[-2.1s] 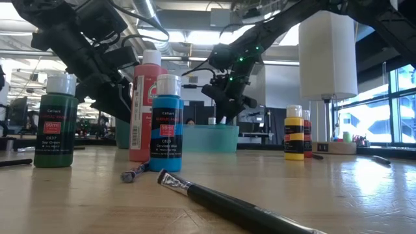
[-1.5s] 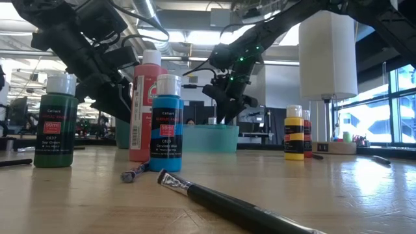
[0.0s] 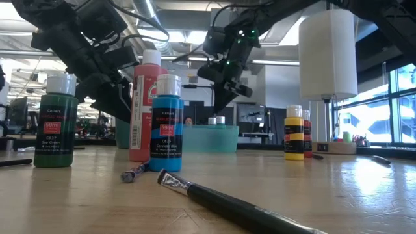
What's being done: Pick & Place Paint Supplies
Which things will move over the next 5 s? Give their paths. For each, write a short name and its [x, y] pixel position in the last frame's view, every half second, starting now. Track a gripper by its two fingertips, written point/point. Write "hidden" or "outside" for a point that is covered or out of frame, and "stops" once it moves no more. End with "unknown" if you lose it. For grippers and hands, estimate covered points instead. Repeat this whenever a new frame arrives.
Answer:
robot's right gripper: [216, 112]/[216, 112] [215, 128]/[215, 128] [219, 130]/[219, 130] [218, 129]/[218, 129] [220, 136]/[220, 136] [221, 135]/[221, 135] [219, 135]/[219, 135] [221, 110]/[221, 110] [275, 68]/[275, 68] [345, 49]/[345, 49] outside

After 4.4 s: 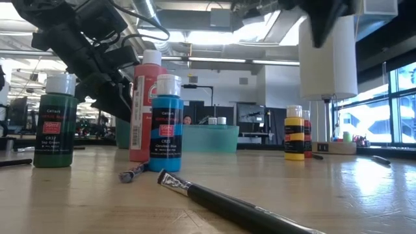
robot's right gripper: [319, 47]/[319, 47] [408, 77]/[408, 77] outside outside outside/[410, 98] outside outside outside outside outside outside

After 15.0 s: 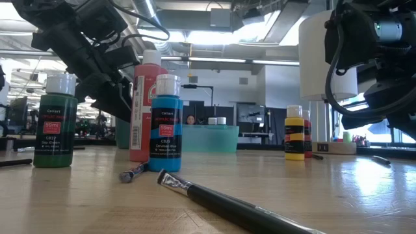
robot's right gripper: outside outside outside outside [404, 172]/[404, 172] [399, 173]/[399, 173] [400, 173]/[399, 172] [398, 173]/[388, 173] [394, 173]/[384, 172] [395, 178]/[390, 177] [394, 178]/[394, 178]

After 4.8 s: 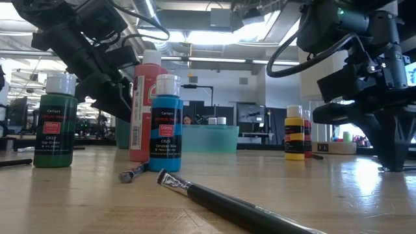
robot's right gripper: [395, 178]/[394, 178] [389, 171]/[389, 171] [390, 164]/[390, 164] [394, 163]/[393, 163] [407, 174]/[406, 174] [406, 174]/[406, 174] [402, 174]/[401, 174] [393, 176]/[388, 175] [388, 175]/[381, 175] [373, 173]/[362, 173] [370, 175]/[370, 175]

